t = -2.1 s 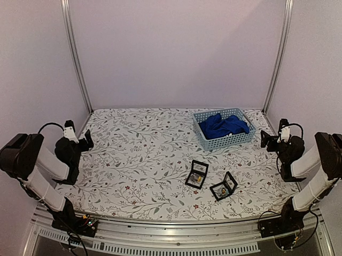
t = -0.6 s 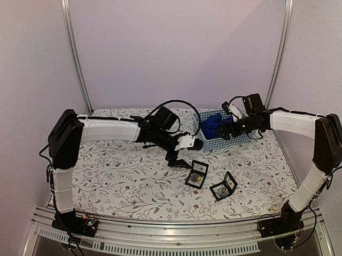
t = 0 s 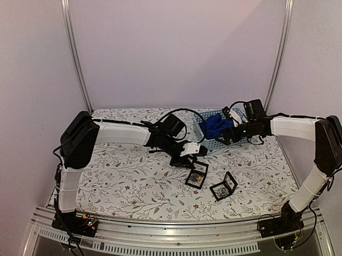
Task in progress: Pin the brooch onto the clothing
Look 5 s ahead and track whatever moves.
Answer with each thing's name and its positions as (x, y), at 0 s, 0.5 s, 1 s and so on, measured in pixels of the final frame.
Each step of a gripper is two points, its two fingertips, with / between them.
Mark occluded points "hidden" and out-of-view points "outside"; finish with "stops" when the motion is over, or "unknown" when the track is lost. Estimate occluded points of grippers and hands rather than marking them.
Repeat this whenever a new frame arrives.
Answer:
black display box with yellow brooch: (197, 174) (192, 170) (187, 165) (158, 152) (118, 137) (109, 133) stops
black display box with round brooch: (224, 187) (224, 187) (224, 187) (224, 187) (224, 187) (224, 187) (224, 187) (224, 187) (225, 187) (228, 184) (237, 174)
robot's left gripper: (196, 160)/(194, 169) (196, 160)/(195, 163) (189, 158)/(189, 160) (146, 142)/(147, 143) (108, 131)/(109, 132) (99, 130)/(100, 130) (93, 131)/(105, 134) (82, 111)/(98, 114) (85, 113)/(101, 115) (87, 113)/(103, 115) (88, 113)/(104, 115)
robot's right gripper: (215, 139)/(227, 133) (215, 139)/(227, 134) (216, 139)/(227, 134) (215, 138)/(226, 133) (214, 138)/(225, 132) (214, 139)/(225, 132) (216, 137)/(228, 132) (223, 160)/(237, 157) (227, 178)/(235, 177) (230, 177)/(233, 176) (244, 166)/(246, 166)

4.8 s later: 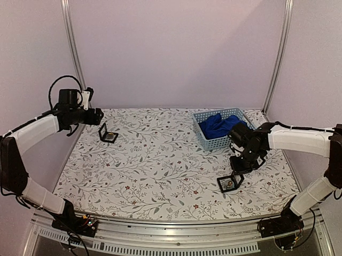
black display box with round brooch: (231, 181) (247, 163) (272, 157) (273, 155) (273, 155) (273, 155) hidden (273, 155) stops
light blue plastic basket: (224, 129) (224, 129) (224, 129) (224, 129) (224, 129) (224, 129) (225, 128) (237, 125) (248, 122) stops
blue panda T-shirt: (223, 126) (223, 126) (223, 126) (223, 126) (223, 126) (223, 126) (225, 126) (237, 123) (247, 119) stops
robot's right gripper: (235, 173)/(238, 173) (252, 154)/(255, 154) (278, 150)/(280, 150) (278, 149)/(280, 149) (273, 146)/(286, 146) (214, 121)/(227, 114) (197, 134)/(206, 128) (212, 125)/(219, 121) (219, 120)/(231, 113) (239, 98)/(256, 96) (244, 124)/(248, 124)

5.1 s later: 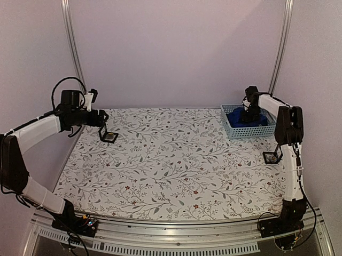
light blue plastic basket: (248, 122) (249, 118) (249, 117) (250, 114) stops
blue panda T-shirt: (247, 118) (246, 102) (227, 109) (232, 126) (236, 122) (252, 99) (252, 69) (211, 65) (176, 152) stops
robot's left gripper: (94, 115)/(108, 117) (94, 115)/(109, 118) (95, 115)/(109, 117) (95, 115)/(110, 118) (95, 115)/(110, 118) (95, 115)/(110, 118) (95, 114)/(110, 117) (93, 112)/(108, 115) (105, 109)/(120, 116) (123, 135)/(134, 148) (132, 148)/(140, 155)
robot's right gripper: (247, 121)/(248, 121) (251, 75)/(253, 75) (232, 133)/(233, 133) (240, 131)/(241, 131) (245, 119)/(246, 118) (255, 70)/(256, 70) (256, 54)/(257, 53) (187, 47)/(188, 46) (188, 142)/(195, 139) (216, 128)/(229, 126) (164, 147)/(169, 142)

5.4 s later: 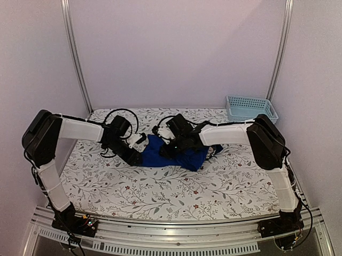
blue panda T-shirt: (178, 151) (176, 151) (175, 119) (165, 134) (176, 163) (181, 174) (181, 174) (182, 170) (183, 167) stops
robot's left gripper: (133, 157)/(141, 163) (134, 153)/(135, 153) (116, 83)/(116, 83) (47, 65)/(47, 65) (118, 117)/(118, 118) (119, 139)/(136, 145) (109, 171)/(117, 171) (109, 190)/(117, 189) (115, 206)/(123, 205) (120, 152)/(129, 150) (124, 133)/(132, 133)
robot's right gripper: (160, 154)/(164, 150) (172, 145)/(172, 145) (232, 54)/(232, 54) (305, 22)/(305, 22) (231, 72)/(231, 72) (207, 97)/(217, 94) (211, 133)/(214, 132) (217, 141)/(219, 141) (219, 131)/(221, 131) (207, 134)/(212, 132) (208, 160)/(213, 159)

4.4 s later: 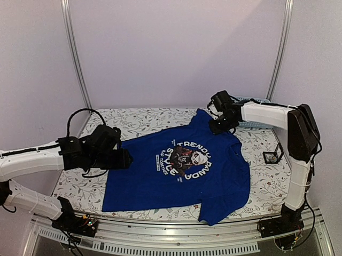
blue panda T-shirt: (182, 167) (182, 167) (182, 167) (182, 167) (181, 166) (180, 163) (179, 159) (179, 159) (180, 157) stops
robot's left gripper: (122, 161)/(133, 160) (126, 130)/(134, 130) (121, 140)/(129, 141) (115, 142)/(124, 143) (121, 142)/(121, 142) (126, 119)/(126, 119) (124, 122)/(128, 123) (120, 109)/(132, 111) (118, 155)/(129, 157) (117, 151)/(129, 155) (172, 157)/(178, 175)
robot's right gripper: (212, 131)/(216, 129) (207, 159)/(211, 158) (209, 162)/(214, 160) (212, 161)/(216, 159) (213, 160)/(217, 158) (221, 167)/(225, 166) (222, 152)/(226, 150) (217, 124)/(218, 123) (215, 125)/(216, 125) (215, 123)/(217, 122) (222, 122)/(227, 121)

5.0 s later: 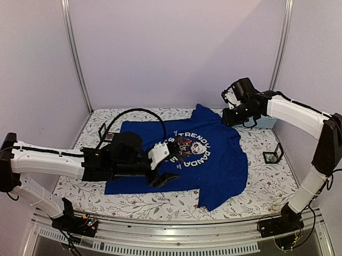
robot's left gripper: (172, 157)/(178, 175) (198, 197)/(197, 214) (200, 197)/(200, 197) (194, 174)/(194, 174) (191, 165)/(191, 165) (192, 166)/(192, 166) (192, 167)/(192, 168) (190, 169)/(190, 169) (190, 169)/(190, 169) (190, 170)/(190, 170) (201, 188)/(201, 188)
robot's right gripper: (222, 122)/(227, 121) (243, 187)/(248, 187) (235, 190)/(236, 190) (227, 165)/(227, 165) (220, 157)/(222, 156) (194, 179)/(201, 177) (195, 186)/(198, 185) (203, 185)/(204, 185) (193, 189)/(198, 186) (200, 187)/(200, 187) (222, 196)/(222, 196)

